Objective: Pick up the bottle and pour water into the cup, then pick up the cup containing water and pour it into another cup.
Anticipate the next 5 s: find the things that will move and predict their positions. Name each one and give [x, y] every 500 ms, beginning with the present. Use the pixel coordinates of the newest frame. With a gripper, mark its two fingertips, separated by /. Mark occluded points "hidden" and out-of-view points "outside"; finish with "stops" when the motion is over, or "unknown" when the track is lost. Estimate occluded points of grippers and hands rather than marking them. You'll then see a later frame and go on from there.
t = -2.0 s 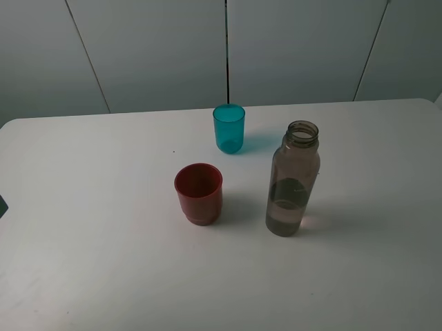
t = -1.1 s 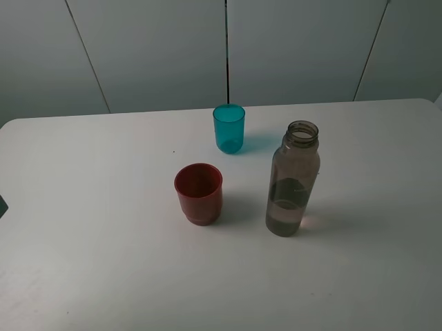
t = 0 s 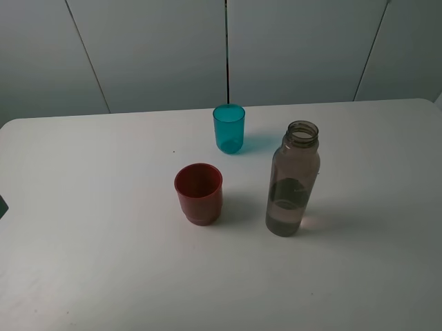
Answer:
smoky transparent bottle: [293, 180] [293, 180] [293, 180] [293, 180] [293, 180] [293, 180] [293, 180] [293, 180] [292, 179] [291, 175] [295, 160]
right gripper: outside outside outside [343, 149]/[405, 130] [318, 179]/[370, 161] [297, 191]/[351, 172] [281, 184]/[332, 162] [260, 181]/[306, 159] [250, 185]/[294, 163] [259, 179]/[291, 164] [262, 162]/[295, 150]

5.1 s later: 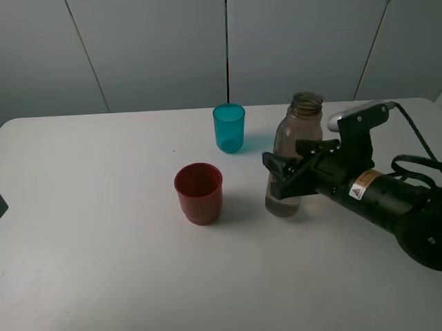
smoky transparent bottle: [296, 156] [286, 120] [288, 97] [284, 96] [281, 95] [282, 89] [281, 82] [280, 75] [281, 71] [281, 67] [282, 61]
right gripper: [263, 159]/[296, 146] [259, 128]/[285, 116] [266, 109]/[288, 96] [266, 109]/[284, 91] [267, 109]/[282, 87] [269, 104]/[281, 79] [270, 98]/[279, 70] [272, 92]/[277, 63] [273, 88]/[275, 58] [275, 84]/[275, 55] [277, 78]/[273, 49]

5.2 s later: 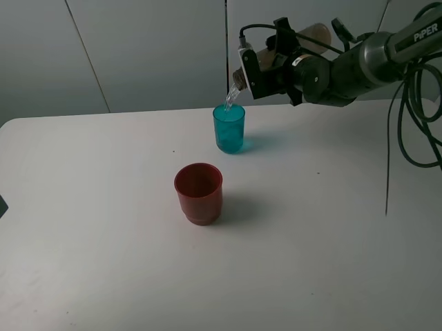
smoky transparent bottle: [282, 58] [283, 55] [281, 57] [280, 60] [276, 58] [272, 55] [274, 52] [301, 65] [329, 80] [353, 92] [349, 100]
right gripper: [278, 75]/[273, 47] [280, 73]/[273, 44] [280, 73]/[270, 47] [280, 76]/[268, 50] [278, 73]/[262, 48] [276, 70]/[256, 46] [262, 68]/[271, 42] [276, 74]/[300, 61] [302, 84]/[326, 77] [327, 94]/[350, 87] [323, 102]/[347, 95]

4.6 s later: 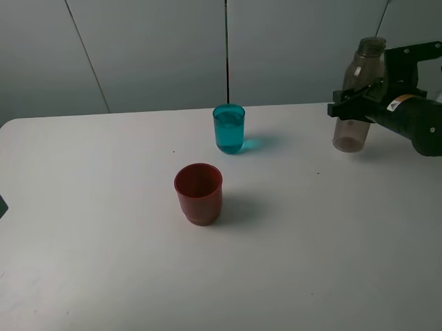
smoky transparent bottle: [360, 95] [345, 102] [338, 114] [340, 115] [343, 117] stops
right gripper: [334, 97]/[357, 90] [319, 105]/[343, 97] [307, 116]/[340, 105] [309, 101]/[343, 90] [326, 32]/[369, 29] [246, 73]/[291, 48] [223, 118]/[260, 95] [221, 133]/[255, 111] [219, 137]/[252, 114] [216, 143]/[248, 119] [209, 139]/[240, 117]

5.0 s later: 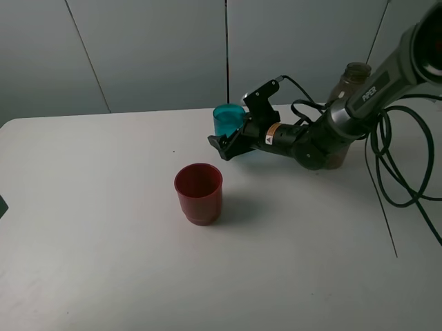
teal translucent cup: [229, 128] [228, 129] [227, 129] [229, 123] [237, 105] [239, 109] [237, 125] [229, 131] [224, 128] [221, 125] [217, 123]
right gripper: [209, 139]/[240, 117] [209, 138]/[238, 119] [209, 136]/[236, 121] [210, 130]/[238, 116] [215, 116]/[246, 100] [218, 124]/[249, 103] [219, 146]/[248, 118] [215, 155]/[241, 121] [213, 152]/[236, 116] [211, 149]/[233, 112] [208, 146]/[229, 108]

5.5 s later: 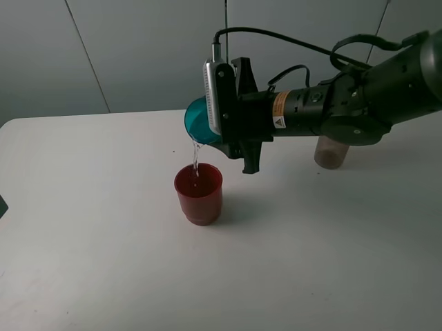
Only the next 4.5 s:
teal translucent cup: [213, 121] [214, 122] [215, 130] [212, 127] [211, 123] [211, 123] [207, 130] [207, 136] stops
right gripper: [206, 143]/[225, 105] [208, 143]/[224, 105] [212, 151]/[222, 112] [213, 146]/[217, 109] [214, 141]/[214, 104] [216, 142]/[213, 105] [213, 146]/[207, 112] [217, 149]/[203, 118] [216, 151]/[203, 119] [213, 153]/[205, 119]

